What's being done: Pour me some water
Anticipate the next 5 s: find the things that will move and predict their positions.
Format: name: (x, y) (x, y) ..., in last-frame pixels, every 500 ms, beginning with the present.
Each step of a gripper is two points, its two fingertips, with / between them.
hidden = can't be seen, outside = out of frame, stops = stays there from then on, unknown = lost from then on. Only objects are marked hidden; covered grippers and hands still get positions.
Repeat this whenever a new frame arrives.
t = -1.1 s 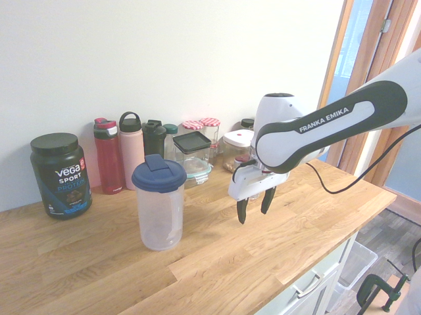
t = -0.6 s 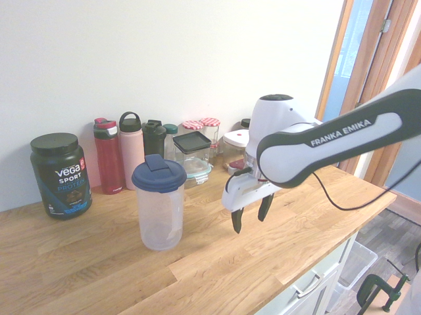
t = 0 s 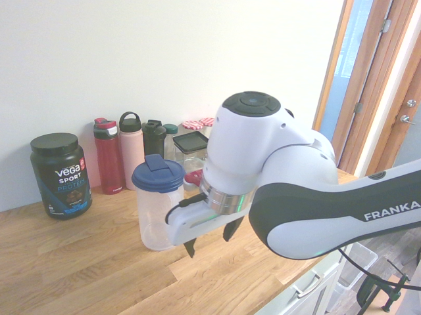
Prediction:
clear pitcher with blue lid: (160, 205) (160, 205) (160, 204) (160, 202) (159, 199) (182, 195) (243, 185) (291, 174) (298, 159) (296, 150) (297, 149)
robot gripper: (192, 258)/(226, 242) (156, 224)/(191, 211) (154, 218)/(184, 208) (162, 215)/(181, 208) (169, 212)/(180, 207) (193, 208)/(203, 203) (261, 190)/(267, 185) (313, 173)/(314, 169) (317, 155)/(317, 151) (310, 142)/(311, 138) (306, 136)/(308, 132)

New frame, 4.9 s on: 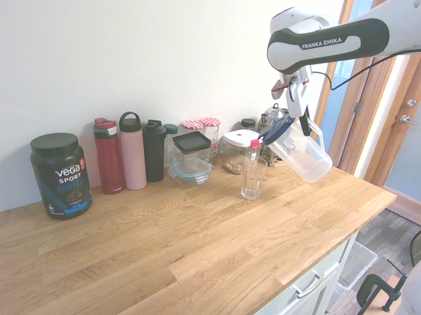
clear pitcher with blue lid: (297, 148) (296, 152) (299, 149) (311, 146) (297, 147) (292, 150) (285, 159) (259, 167) (197, 186) (155, 194) (139, 204)
robot gripper: (307, 136)/(309, 132) (303, 138)/(305, 134) (306, 136)/(309, 131) (325, 137)/(327, 134) (312, 144)/(316, 141) (305, 152)/(310, 150) (297, 164)/(303, 161) (274, 173)/(281, 170) (213, 195)/(221, 191) (168, 203)/(177, 198) (152, 213)/(162, 206)

